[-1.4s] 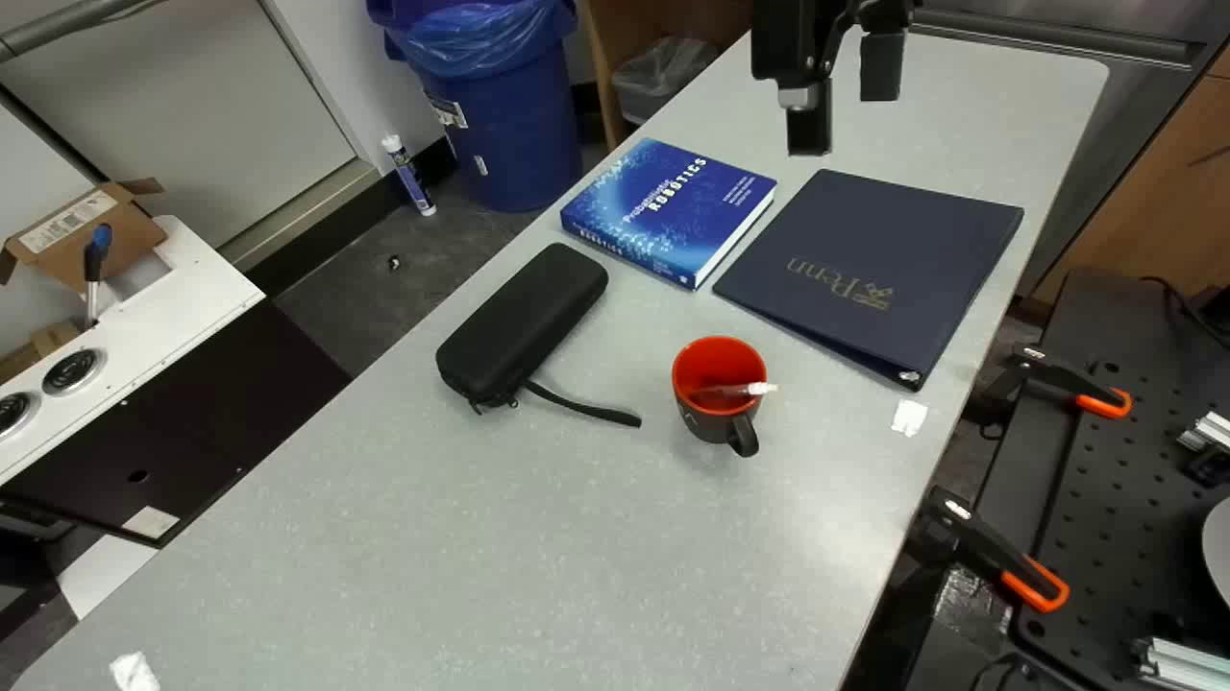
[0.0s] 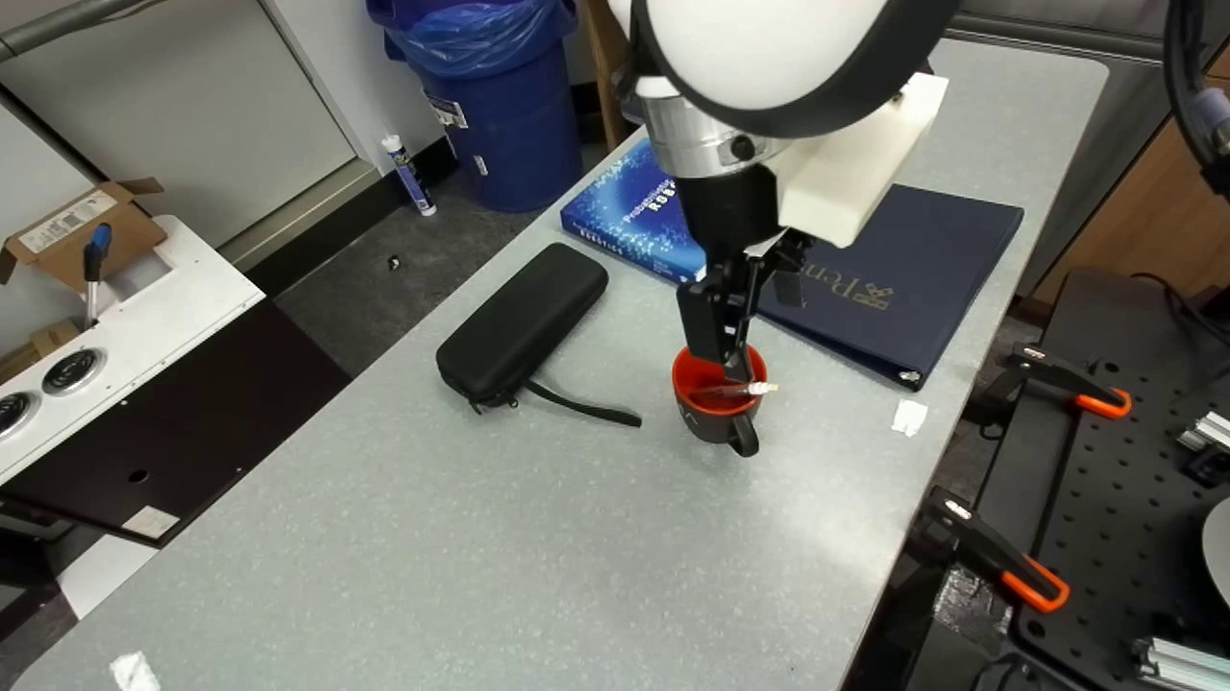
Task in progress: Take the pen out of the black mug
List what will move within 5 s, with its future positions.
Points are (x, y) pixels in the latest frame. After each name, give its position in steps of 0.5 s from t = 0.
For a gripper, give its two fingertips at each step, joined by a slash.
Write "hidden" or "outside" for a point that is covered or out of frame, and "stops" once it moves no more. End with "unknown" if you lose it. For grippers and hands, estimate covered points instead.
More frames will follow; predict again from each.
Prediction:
grey pen with white cap: (732, 390) (732, 390) (732, 390) (732, 390) (723, 393) (719, 390) (697, 363) (657, 377) (607, 438) hidden hidden
black robot gripper: (738, 378)/(790, 303) (745, 387)/(795, 312) (756, 413)/(802, 338) (752, 420)/(782, 372) (761, 409)/(773, 395) (761, 403)/(771, 390) (770, 381)/(781, 368) (734, 403)/(744, 390) (655, 470)/(668, 458) (636, 479)/(648, 468) (608, 494)/(637, 463)

